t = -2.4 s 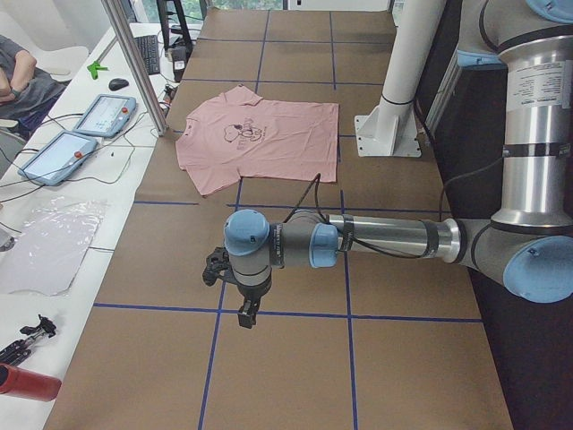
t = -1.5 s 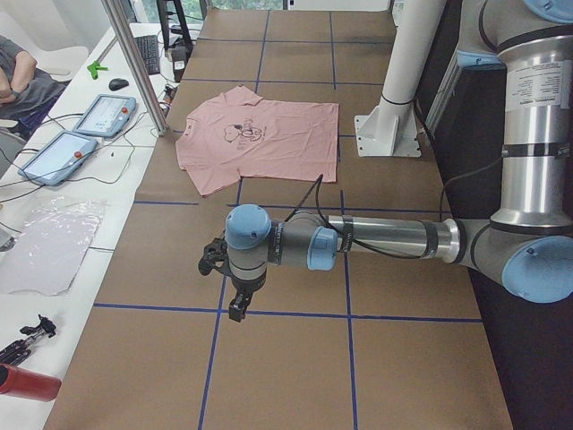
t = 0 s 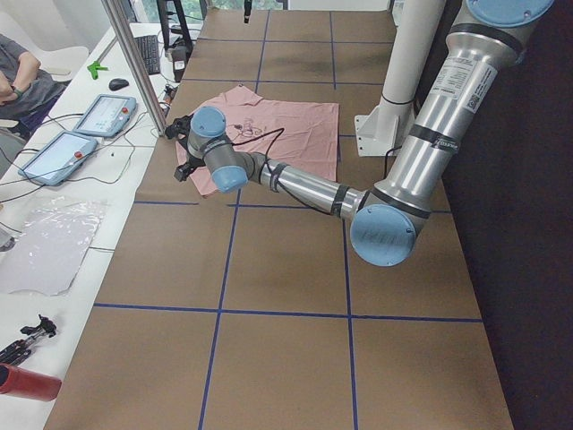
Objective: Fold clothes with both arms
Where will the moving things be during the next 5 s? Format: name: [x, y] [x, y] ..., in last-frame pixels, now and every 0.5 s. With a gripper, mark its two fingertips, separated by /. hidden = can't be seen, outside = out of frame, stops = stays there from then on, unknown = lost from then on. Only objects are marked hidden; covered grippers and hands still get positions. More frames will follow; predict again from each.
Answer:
robot's left gripper: [182, 178]/[203, 163] [186, 175]/[206, 160] [186, 174]/[206, 159] [186, 174]/[206, 159] [185, 175]/[206, 160] [186, 175]/[206, 160] [186, 175]/[206, 160] [186, 175]/[207, 160] [186, 176]/[206, 161] [185, 179]/[205, 164] [194, 182]/[209, 164]
robot's right gripper: [247, 23]/[247, 17] [235, 61]/[239, 55] [236, 82]/[239, 76] [239, 88]/[242, 82] [239, 89]/[242, 84] [239, 89]/[240, 87] [237, 88]/[238, 88] [233, 86]/[233, 86] [232, 99]/[232, 99] [225, 107]/[230, 99] [220, 89]/[225, 78]

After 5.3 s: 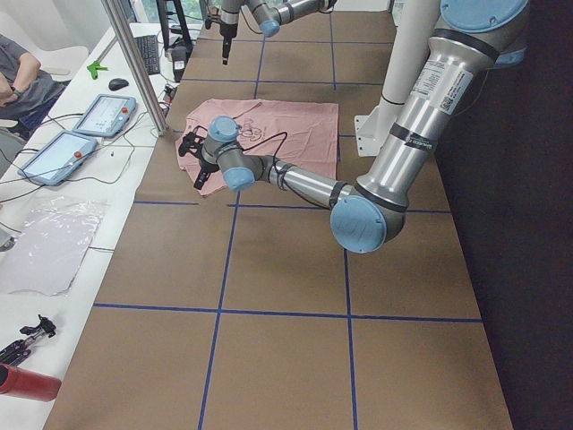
robot's left gripper: [198, 186]/[208, 170] [202, 192]/[206, 180] [201, 196]/[204, 186] [200, 198]/[204, 189] [202, 195]/[204, 191] [204, 182]/[205, 181] [213, 153]/[213, 153] [220, 141]/[220, 141] [219, 140]/[222, 135] [231, 138]/[240, 124] [256, 143]/[263, 126]
robot's right gripper: [224, 67]/[226, 58] [234, 50]/[234, 41] [237, 48]/[237, 40] [237, 48]/[237, 40] [237, 48]/[237, 40] [237, 48]/[237, 40] [237, 48]/[237, 39] [238, 48]/[238, 40] [238, 49]/[239, 41] [256, 66]/[259, 59] [295, 80]/[300, 73]

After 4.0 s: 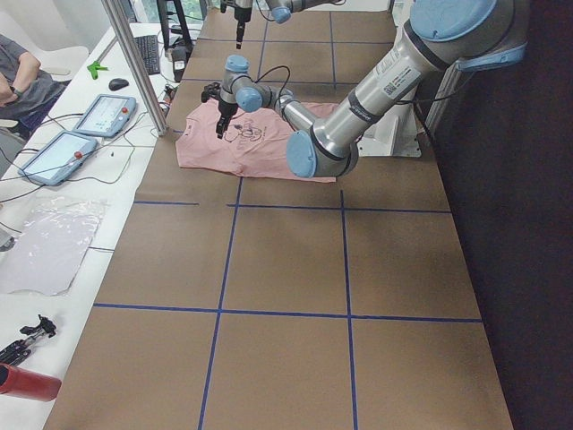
robot's left gripper: [219, 139]/[223, 133] [233, 138]/[241, 124] [259, 144]/[266, 127] [296, 154]/[297, 136] [317, 173]/[316, 163] [328, 181]/[327, 172] [330, 183]/[329, 174] [332, 183]/[331, 176] [333, 181]/[332, 178] [333, 178]/[333, 178] [333, 176]/[333, 175]
robot's right gripper: [238, 49]/[239, 41] [259, 68]/[263, 61] [298, 81]/[303, 75] [320, 89]/[326, 85] [325, 91]/[331, 86] [324, 90]/[331, 85] [324, 90]/[330, 85] [324, 90]/[330, 85] [324, 90]/[330, 85] [327, 94]/[333, 89] [330, 103]/[335, 98]

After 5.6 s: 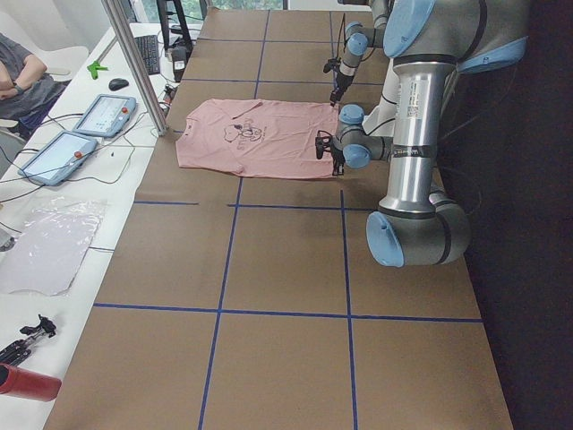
pink T-shirt: [259, 139] [259, 139] [259, 139] [260, 137] [261, 135] [270, 132] [270, 134] [271, 137] [263, 139] [260, 139] [258, 139]
robot's left gripper: [333, 175]/[333, 175] [333, 175]/[333, 175] [333, 175]/[333, 175] [333, 174]/[333, 173] [340, 156]/[340, 155] [350, 108]/[350, 107] [335, 108]/[335, 108] [286, 127]/[286, 127] [250, 143]/[250, 142] [223, 162]/[223, 160] [211, 169]/[218, 159]
robot's right gripper: [332, 107]/[337, 101] [332, 108]/[337, 102] [334, 108]/[338, 105] [337, 107]/[337, 107] [335, 92]/[335, 92] [346, 60]/[346, 60] [336, 52]/[336, 52] [293, 67]/[293, 67] [261, 74]/[261, 74] [234, 91]/[234, 91] [221, 96]/[227, 89]

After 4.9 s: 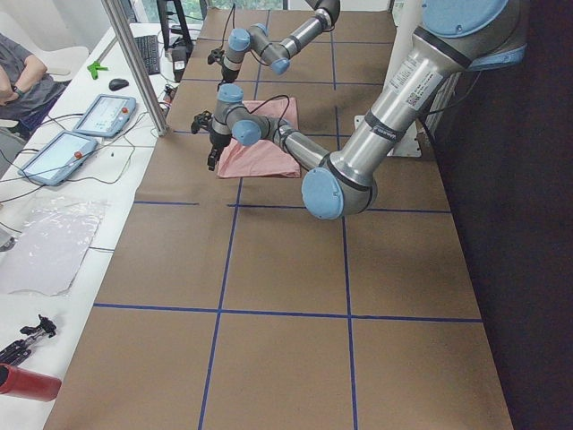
pink T-shirt: [258, 139] [258, 139] [258, 139] [258, 139] [258, 139] [256, 140] [250, 144] [244, 150] [236, 157] [229, 165] [227, 167]
robot's left gripper: [212, 169]/[216, 162] [227, 165]/[236, 150] [271, 171]/[275, 155] [292, 176]/[293, 165] [296, 177]/[296, 170] [296, 172]/[296, 172] [283, 172]/[283, 172] [233, 194]/[233, 193] [187, 202]/[187, 202] [169, 207]/[173, 204] [158, 207]/[175, 194]
robot's right gripper: [222, 97]/[226, 92] [229, 87]/[235, 76] [239, 79]/[244, 69] [240, 79]/[245, 69] [240, 79]/[245, 68] [240, 79]/[245, 69] [241, 82]/[244, 74] [246, 89]/[247, 81] [249, 91]/[248, 83] [250, 95]/[250, 86] [258, 108]/[257, 97]

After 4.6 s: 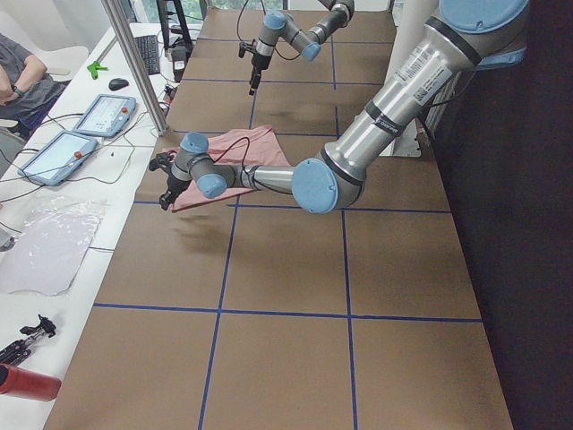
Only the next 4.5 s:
robot's left gripper: [164, 208]/[170, 204] [158, 206]/[176, 192] [160, 207]/[178, 193] stops
robot's right gripper: [251, 96]/[251, 86] [260, 114]/[258, 101] [267, 134]/[260, 121] [266, 135]/[260, 126] [266, 134]/[262, 128] [265, 132]/[264, 130] [265, 130]/[265, 130] [270, 123]/[270, 123] [269, 122]/[265, 116] [266, 121]/[265, 108]

